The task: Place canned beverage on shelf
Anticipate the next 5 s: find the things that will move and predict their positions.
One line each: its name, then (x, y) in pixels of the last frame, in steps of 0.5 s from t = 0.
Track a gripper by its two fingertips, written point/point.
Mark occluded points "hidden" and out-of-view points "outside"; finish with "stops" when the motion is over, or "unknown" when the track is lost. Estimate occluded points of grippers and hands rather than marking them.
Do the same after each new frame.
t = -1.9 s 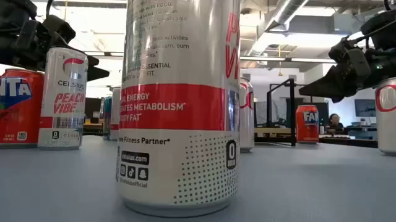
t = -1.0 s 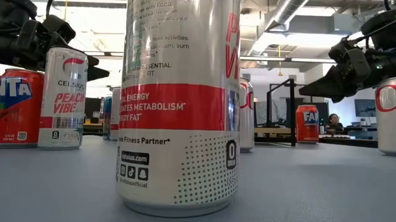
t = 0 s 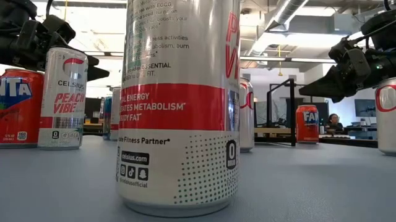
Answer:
robot's left gripper: (107, 73)/(98, 62) (107, 73)/(98, 62) (107, 72)/(98, 61) (108, 74)/(103, 61) (111, 50)/(107, 39) (112, 46)/(115, 39) (128, 55)/(135, 53) (126, 78)/(132, 74) (127, 87)/(133, 84) (129, 86)/(135, 85) (125, 87)/(134, 85)
robot's right gripper: (301, 94)/(301, 95) (301, 94)/(301, 95) (301, 94)/(301, 95) (300, 93)/(300, 93) (295, 61)/(295, 61) (292, 34)/(292, 36) (274, 31)/(275, 38) (273, 43)/(274, 50) stops

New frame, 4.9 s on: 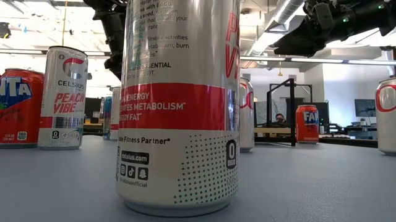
slim white can with red band: (121, 114) (121, 114) (123, 109) (126, 104) (128, 100) hidden hidden hidden hidden hidden hidden
robot's left gripper: (129, 87)/(136, 85) (121, 88)/(130, 87) (120, 99)/(129, 99) (119, 99)/(126, 99) (130, 82)/(134, 80) (139, 48)/(144, 48) (162, 38)/(163, 40) (169, 62)/(165, 61) (168, 78)/(163, 75) (168, 84)/(163, 81) (166, 86)/(161, 84)

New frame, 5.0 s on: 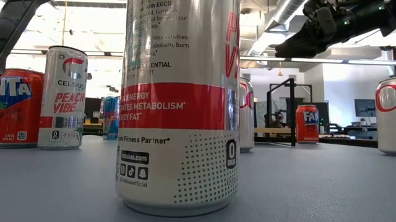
robot's left gripper: (166, 86)/(161, 84) (167, 70)/(163, 67) (163, 36)/(163, 33) (130, 31)/(130, 30) (113, 38)/(113, 34) (112, 38)/(110, 34) stops
robot's right gripper: (276, 50)/(275, 56) (275, 50)/(275, 57) (246, 42)/(246, 48) (202, 49)/(199, 55) (174, 67)/(174, 68) (167, 75)/(167, 76) (164, 77)/(164, 77) (163, 75)/(163, 75) (164, 75)/(164, 75) (164, 73)/(164, 73) (164, 77)/(164, 77)

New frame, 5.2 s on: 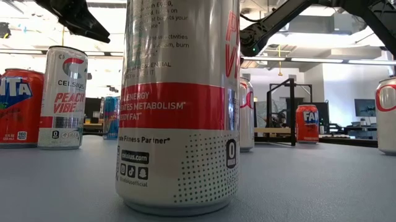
robot's left gripper: (110, 40)/(110, 36) (109, 43)/(107, 38) (109, 43)/(107, 38) (109, 43)/(108, 38) (109, 43)/(108, 38) (109, 43)/(108, 38) (108, 43)/(107, 39) (108, 43)/(107, 39) (105, 48)/(102, 43) (103, 50)/(99, 45) (104, 48)/(99, 44)
robot's right gripper: (164, 79)/(164, 79) (160, 100)/(160, 100) (161, 101)/(161, 101) (161, 93)/(161, 93) (163, 92)/(163, 92) (165, 91)/(165, 91) (166, 87)/(166, 87) (166, 86)/(166, 86) (159, 60)/(159, 60) (193, 4)/(193, 4) outside

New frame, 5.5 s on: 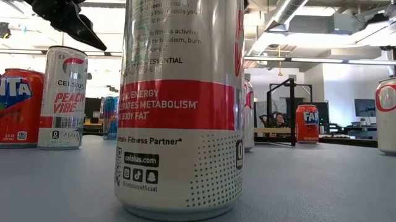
robot's right gripper: (198, 19)/(194, 40) (200, 56)/(196, 75) (200, 81)/(196, 94) (198, 76)/(197, 84) (183, 54)/(187, 59) (209, 71)/(216, 75) (219, 82)/(227, 85) (218, 87)/(228, 90) (214, 83)/(225, 87) (220, 62)/(221, 64) (231, 68)/(227, 70)

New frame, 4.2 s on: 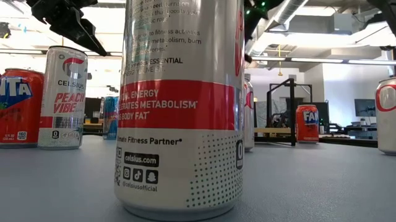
robot's left gripper: (107, 54)/(99, 50) (107, 54)/(98, 50) (111, 50)/(102, 46) (111, 49)/(105, 46) (111, 49)/(106, 48) stops
robot's right gripper: (213, 71)/(223, 75) (224, 66)/(222, 68) (230, 70)/(226, 72) (228, 78)/(223, 80) (226, 87)/(221, 89) (223, 91)/(218, 92) (220, 91)/(218, 92) (202, 82)/(202, 83) (210, 87)/(210, 89) (211, 87)/(211, 90) (203, 72)/(203, 75)

